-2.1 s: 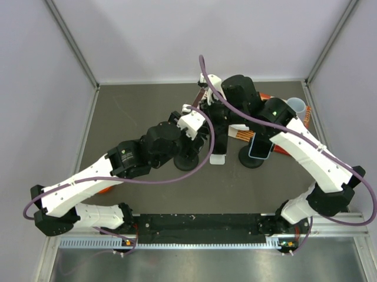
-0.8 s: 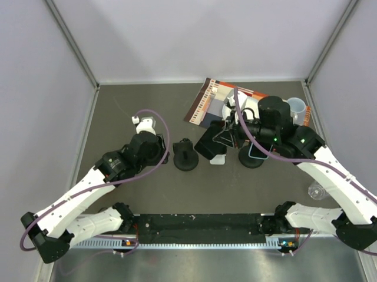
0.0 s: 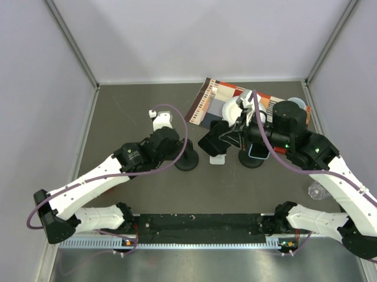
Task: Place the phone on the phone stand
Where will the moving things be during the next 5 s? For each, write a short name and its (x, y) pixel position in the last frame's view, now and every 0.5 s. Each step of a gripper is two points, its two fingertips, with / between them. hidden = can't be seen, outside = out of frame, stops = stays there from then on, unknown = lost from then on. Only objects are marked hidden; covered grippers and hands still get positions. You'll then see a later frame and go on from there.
black phone: (214, 140) (214, 141) (213, 143) (213, 144) (209, 149) (195, 164) (180, 172) (176, 169) (179, 165) (179, 163) (184, 163)
black round-base phone stand: (186, 156) (186, 156) (186, 156) (186, 156) (187, 155) (190, 162) (193, 166) stops
robot's left gripper: (173, 148)/(178, 148) (170, 148)/(178, 147) (170, 148)/(178, 148) (172, 148)/(176, 148) (173, 145)/(175, 146) (175, 154)/(176, 155) (180, 157)/(181, 158) (180, 156)/(180, 157) (178, 158)/(179, 159) (176, 157)/(177, 157) (174, 154)/(175, 154)
robot's right gripper: (220, 135)/(221, 134) (220, 137)/(221, 136) (220, 138)/(221, 137) (219, 139)/(220, 138) (213, 143)/(214, 141) (199, 166)/(198, 164) (181, 173)/(181, 171) (178, 168)/(177, 166) (182, 164)/(181, 162) (181, 162)/(181, 160) (187, 158)/(188, 157)

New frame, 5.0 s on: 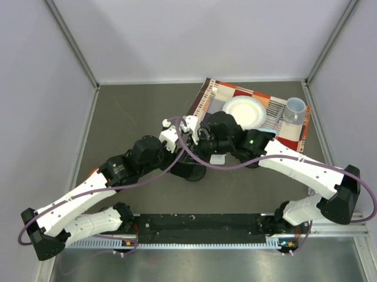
robot's left gripper: (174, 154)/(175, 155) (170, 152)/(170, 152) (170, 157)/(170, 157) (172, 157)/(172, 157) (158, 150)/(169, 155) (168, 141)/(183, 149) (169, 147)/(183, 154) (169, 151)/(179, 156) (175, 164)/(175, 164) (169, 164)/(177, 166) (183, 145)/(186, 150)
robot's right gripper: (187, 159)/(187, 157) (187, 155)/(188, 154) (187, 156)/(188, 156) (187, 157)/(189, 156) (187, 158)/(190, 157) (198, 169)/(207, 162) (209, 180)/(217, 173) (205, 185)/(212, 178) (196, 172)/(199, 170) (197, 164)/(198, 163) (196, 162)/(196, 161)

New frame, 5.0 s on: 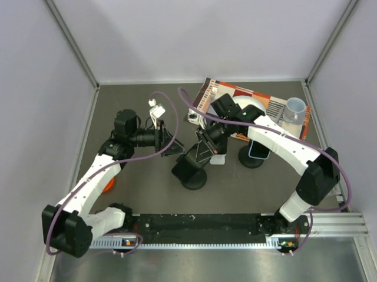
black phone: (190, 163) (193, 165) (193, 165) (192, 164) (191, 163) (191, 163) (192, 165) (194, 173) (193, 175) (192, 175) (189, 175)
robot's left gripper: (184, 146)/(187, 150) (194, 153)/(194, 154) (195, 153)/(195, 153) (186, 156)/(186, 156) (181, 158)/(181, 158) (172, 153)/(182, 158) (181, 157)/(187, 161) (186, 158)/(190, 162) (175, 158)/(185, 165) (173, 168)/(181, 172) (177, 160)/(182, 163)
robot's right gripper: (196, 162)/(196, 161) (198, 164)/(198, 164) (198, 163)/(199, 162) (198, 165)/(202, 158) (194, 157)/(194, 157) (192, 156)/(192, 156) (192, 157)/(192, 156) (192, 158)/(192, 157) (194, 163)/(196, 158) (200, 169)/(202, 165) (202, 185)/(202, 185)

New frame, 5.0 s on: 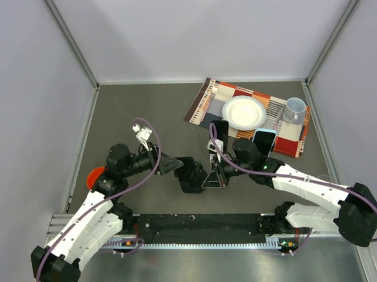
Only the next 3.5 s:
black phone: (188, 175) (188, 175) (189, 176) (191, 172) (192, 155) (188, 132) (187, 136) (187, 136)
black round-base phone stand: (194, 177) (193, 178) (193, 179) (194, 175) (192, 162) (190, 143) stops
robot's left gripper: (177, 160)/(183, 163) (175, 164)/(182, 169) (180, 163)/(186, 168) (186, 165)/(186, 166) (186, 144)/(187, 146) (181, 127)/(183, 128) (173, 120)/(180, 125) (143, 111)/(158, 123)
robot's right gripper: (202, 185)/(202, 185) (200, 183)/(201, 180) (196, 185)/(197, 184) (207, 179)/(209, 176) (217, 172)/(219, 168) (220, 174)/(222, 170) (222, 173)/(224, 169) (258, 143)/(272, 137)

